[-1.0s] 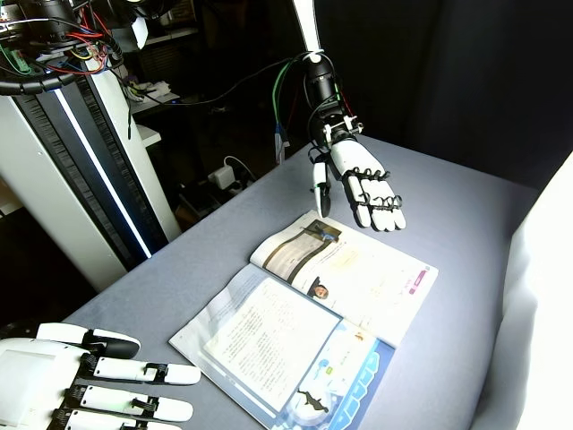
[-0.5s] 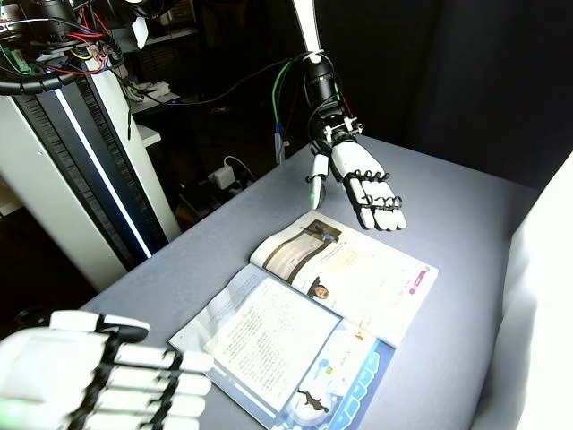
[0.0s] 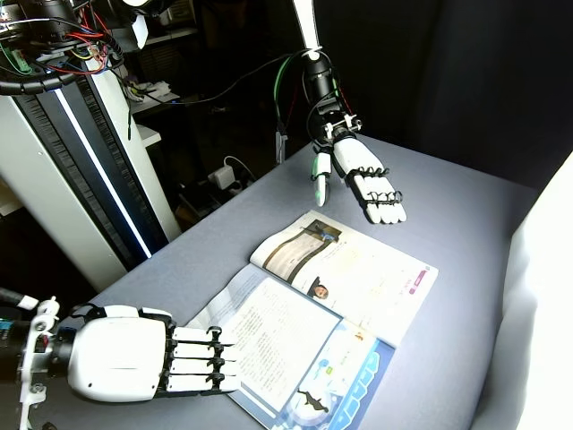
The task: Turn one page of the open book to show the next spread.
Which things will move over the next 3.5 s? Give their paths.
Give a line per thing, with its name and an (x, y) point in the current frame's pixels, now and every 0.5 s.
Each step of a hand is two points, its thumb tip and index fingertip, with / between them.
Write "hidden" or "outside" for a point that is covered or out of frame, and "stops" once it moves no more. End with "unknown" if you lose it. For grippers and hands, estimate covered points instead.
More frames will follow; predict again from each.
printed book page: (287, 353) (290, 351) (309, 335) (338, 286) (350, 276) (345, 271) (340, 276) (340, 277)
left robot hand: (172, 318)/(235, 338) (177, 318)/(239, 340) (203, 300)/(266, 320) (243, 262)/(307, 269) (253, 203)/(317, 193) (235, 146)/(288, 112) (214, 161)/(275, 131) (198, 223)/(277, 214)
right robot hand: (321, 205)/(376, 222) (323, 204)/(377, 219) (321, 205)/(372, 223) (320, 207)/(370, 225) (323, 206)/(364, 229) (325, 205)/(373, 224) (324, 199)/(376, 216) (327, 185)/(387, 190)

